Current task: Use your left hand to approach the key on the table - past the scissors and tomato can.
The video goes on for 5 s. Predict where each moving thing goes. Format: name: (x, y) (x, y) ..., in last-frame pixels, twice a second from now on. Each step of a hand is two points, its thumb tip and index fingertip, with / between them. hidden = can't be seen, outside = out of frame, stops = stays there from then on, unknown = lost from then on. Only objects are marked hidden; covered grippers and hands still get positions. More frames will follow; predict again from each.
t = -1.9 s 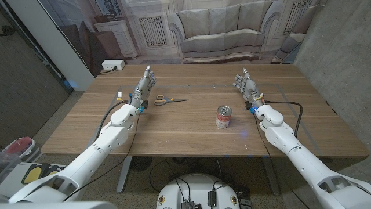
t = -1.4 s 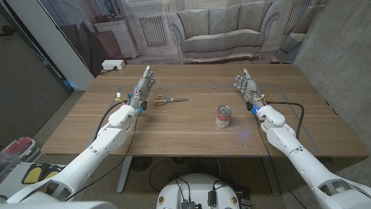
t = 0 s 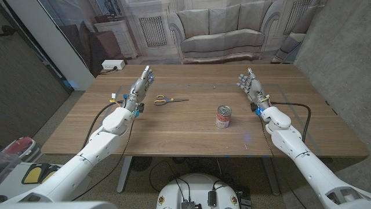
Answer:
left robot hand: (148, 66)/(151, 70) (148, 67)/(151, 71) (147, 67)/(150, 71) (145, 69)/(148, 72) (143, 71)/(147, 74) (141, 74)/(144, 75) (140, 77)/(143, 78) (138, 80)/(141, 80) (137, 82)/(140, 82) (134, 84)/(138, 83) (133, 87)/(136, 85)
right robot hand: (249, 68)/(241, 75) (250, 68)/(242, 75) (252, 68)/(243, 74) (252, 68)/(243, 74) (253, 67)/(244, 74) (253, 67)/(245, 74) (254, 66)/(245, 73) (254, 66)/(245, 72) (255, 66)/(246, 72) (257, 65)/(248, 72) (259, 65)/(250, 71)

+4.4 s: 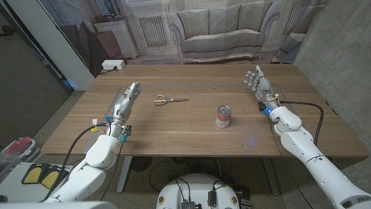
left robot hand: (134, 84)/(138, 83) (134, 87)/(136, 85) (131, 89)/(133, 87) (127, 91)/(128, 88) (122, 93)/(122, 90) (119, 96)/(118, 92) (118, 97)/(114, 92) (116, 98)/(111, 93) (114, 98)/(108, 93) (116, 100)/(107, 94) (121, 102)/(108, 95)

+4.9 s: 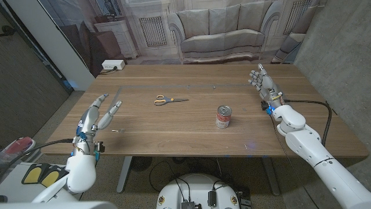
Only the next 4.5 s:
left robot hand: (121, 102)/(108, 95) (123, 103)/(108, 94) (125, 104)/(107, 94) (125, 106)/(107, 95) (124, 107)/(106, 97) (123, 109)/(106, 99) (124, 110)/(107, 101) (126, 113)/(110, 104) (129, 115)/(114, 107) (131, 117)/(117, 109)

